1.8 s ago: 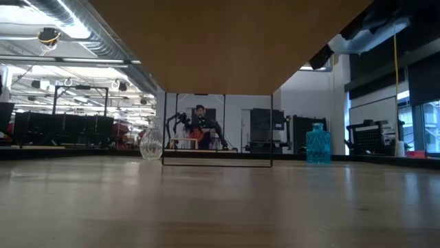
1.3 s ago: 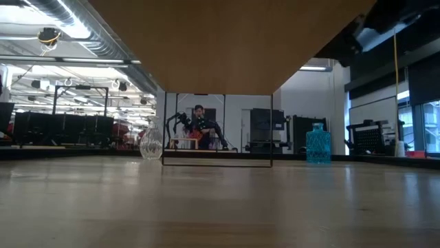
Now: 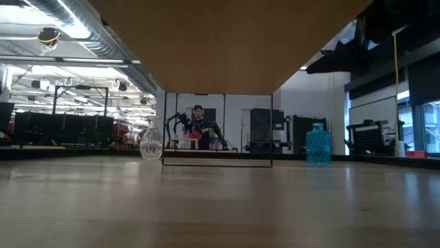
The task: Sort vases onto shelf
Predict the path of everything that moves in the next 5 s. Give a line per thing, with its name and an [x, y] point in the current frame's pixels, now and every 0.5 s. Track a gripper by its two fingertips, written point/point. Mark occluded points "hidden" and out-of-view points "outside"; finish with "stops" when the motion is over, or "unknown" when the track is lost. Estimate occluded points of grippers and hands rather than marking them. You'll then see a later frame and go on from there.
robot's right gripper: [296, 26]/[301, 63] [292, 13]/[296, 54] [289, 9]/[294, 51] outside outside outside outside outside outside outside outside

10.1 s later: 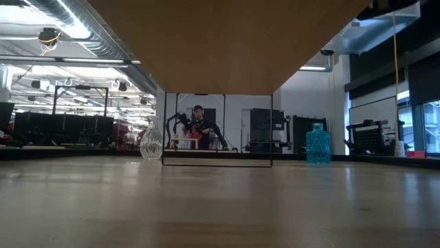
blue glass vase: [318, 145] [318, 145] [318, 145] [318, 145] [318, 145] [318, 145] [318, 145] [318, 145] [329, 119] [348, 76] [366, 33]
robot's left gripper: outside outside outside outside outside outside [119, 21]/[118, 14] [99, 14]/[99, 6] [88, 6]/outside [88, 7]/outside [80, 13]/[78, 5]
robot's right gripper: outside outside outside outside outside [321, 20]/[324, 22] [308, 95]/[328, 98] [302, 120]/[318, 121] [309, 125]/[314, 125] [320, 100]/[324, 101] [342, 14]/[345, 20]

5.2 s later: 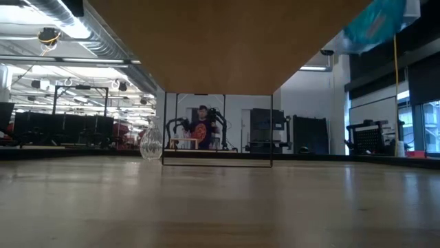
robot's left gripper: [79, 14]/[77, 7] [78, 14]/[76, 7] outside outside outside outside outside outside outside outside outside

